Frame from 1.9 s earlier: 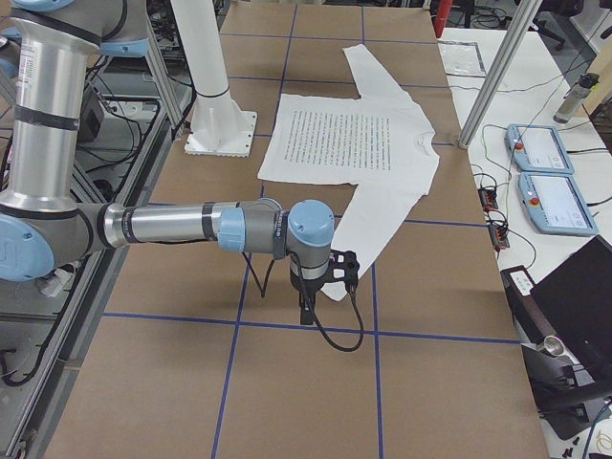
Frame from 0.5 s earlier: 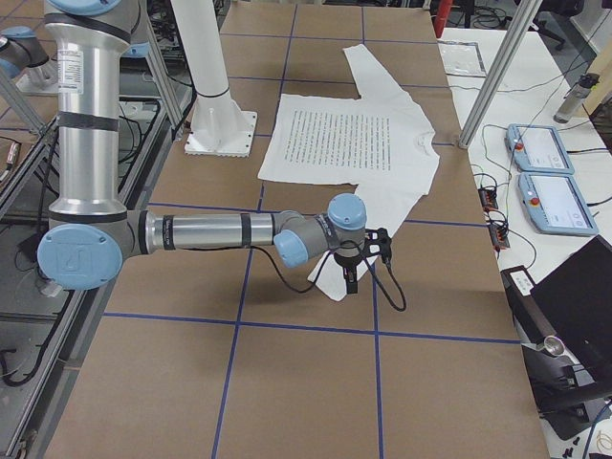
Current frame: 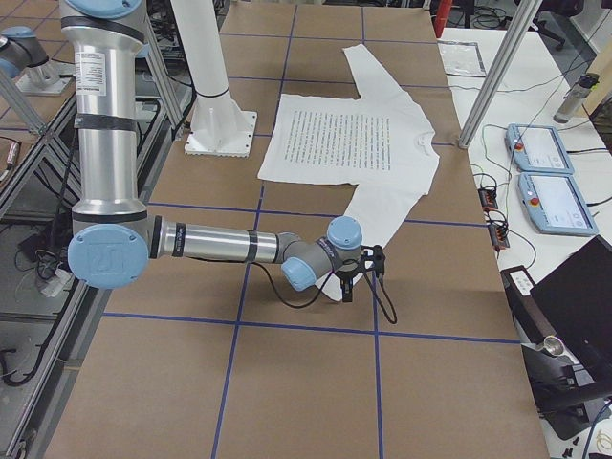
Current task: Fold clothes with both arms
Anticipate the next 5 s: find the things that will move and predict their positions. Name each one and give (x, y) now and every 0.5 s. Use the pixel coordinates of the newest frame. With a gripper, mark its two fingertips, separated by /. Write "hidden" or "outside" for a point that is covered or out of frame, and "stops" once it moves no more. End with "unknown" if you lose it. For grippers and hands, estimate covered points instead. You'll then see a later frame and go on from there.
white printed long-sleeve shirt: (361, 157) (361, 157) (361, 157) (361, 157) (361, 157) (361, 154) (361, 152) (360, 148) (358, 142) (356, 139) (355, 137)
robot's right gripper: (346, 270)/(348, 296) (340, 280)/(341, 304) (339, 285)/(340, 301) (338, 287)/(339, 302) (339, 292)/(339, 298) (346, 278)/(346, 279) (356, 223)/(356, 224) (375, 157)/(376, 157) (385, 108)/(386, 109) (390, 88)/(390, 88) (381, 86)/(381, 86)

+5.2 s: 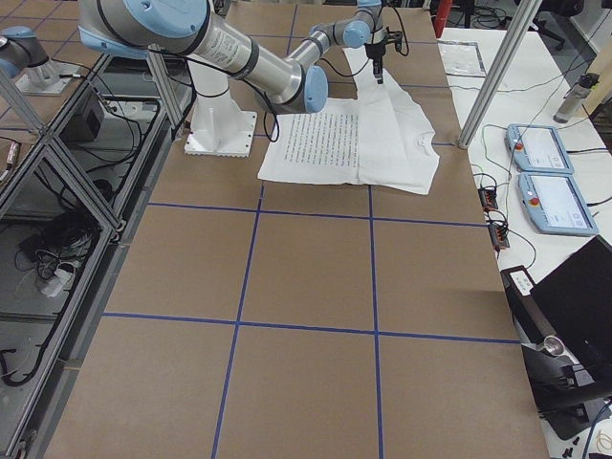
robot's left gripper: outside outside outside outside (364, 1)/(356, 8) (358, 15)/(352, 23) (354, 24)/(348, 32) (348, 37)/(342, 45) (347, 44)/(340, 51) (346, 49)/(341, 54) (344, 52)/(341, 55)
robot's right gripper: (380, 84)/(380, 84) (382, 77)/(381, 83) (380, 67)/(380, 81) (382, 70)/(382, 86) (388, 91)/(392, 107) (397, 117)/(405, 134) (401, 154)/(413, 174) (393, 186)/(404, 208) stops

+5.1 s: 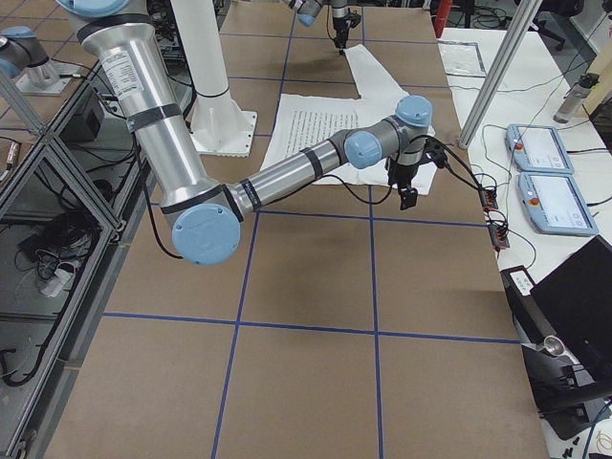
robot's left gripper: (344, 52)/(341, 55) (344, 52)/(343, 52) (357, 45)/(357, 45) (381, 38)/(381, 38) (385, 56)/(385, 56) (374, 91)/(374, 91) (364, 121)/(364, 121) (345, 139)/(345, 140) (342, 141)/(339, 145) (355, 110)/(350, 117) (372, 69)/(364, 77)
robot's right gripper: (391, 186)/(403, 208) (391, 184)/(403, 206) (391, 183)/(403, 206) (391, 184)/(402, 207) (390, 186)/(402, 209) (390, 187)/(401, 210) (390, 188)/(401, 210) (389, 188)/(400, 211) (389, 186)/(400, 208) (383, 162)/(390, 182) (373, 138)/(376, 155)

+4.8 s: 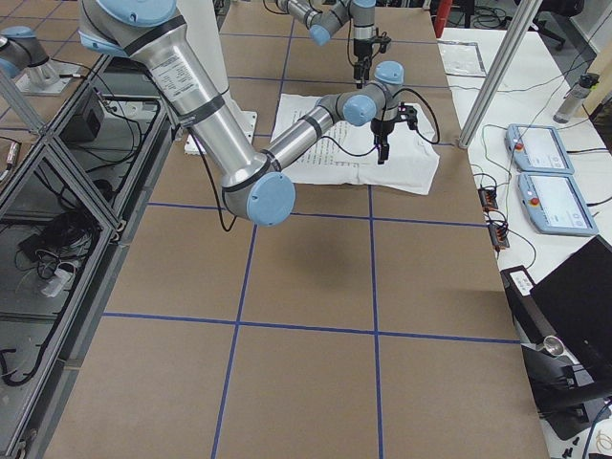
robot's left gripper: (365, 84)/(358, 92) (374, 60)/(365, 67) stops
robot's right gripper: (377, 147)/(381, 165) (369, 134)/(371, 148) (362, 138)/(363, 149) (357, 147)/(359, 156) (356, 153)/(359, 161) (353, 167)/(359, 174) (357, 154)/(363, 162) (367, 140)/(370, 149) (360, 142)/(360, 148) (358, 147)/(359, 152) (359, 151)/(359, 154)

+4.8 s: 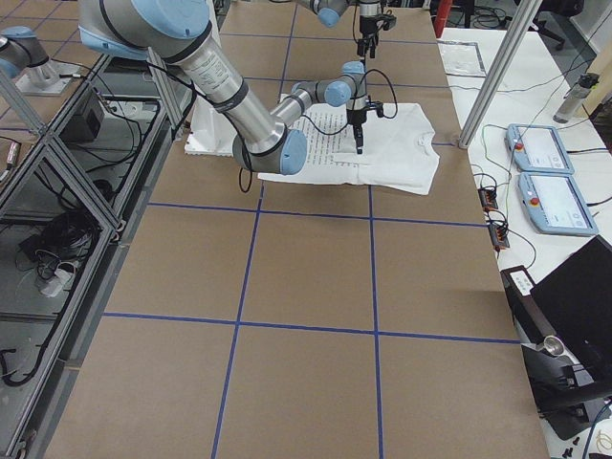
robot's left gripper: (372, 60)/(363, 66) (372, 60)/(363, 66) (372, 59)/(363, 66) (371, 60)/(362, 66) (371, 60)/(362, 66) (354, 64)/(348, 71) (325, 74)/(321, 79) (303, 86)/(299, 92) (292, 90)/(288, 98) (288, 94)/(285, 101) (288, 96)/(285, 102)
robot's right gripper: (359, 150)/(360, 154) (359, 153)/(359, 153) (356, 157)/(357, 157) (353, 168)/(353, 169) (354, 157)/(358, 166) (334, 146)/(337, 162) (300, 143)/(299, 160) (282, 157)/(280, 176) stops

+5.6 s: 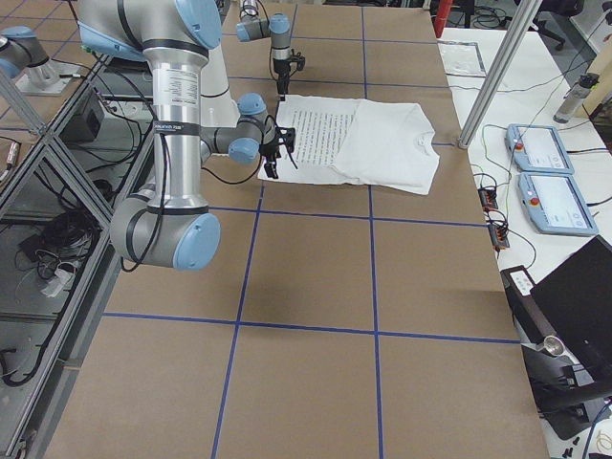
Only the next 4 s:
robot's right gripper: (279, 159)/(277, 178) (279, 159)/(276, 178) (277, 159)/(275, 178) (272, 158)/(268, 177) (269, 162)/(262, 178) (268, 168)/(259, 181) (266, 171)/(258, 182) (265, 172)/(261, 176) (264, 168)/(264, 168)

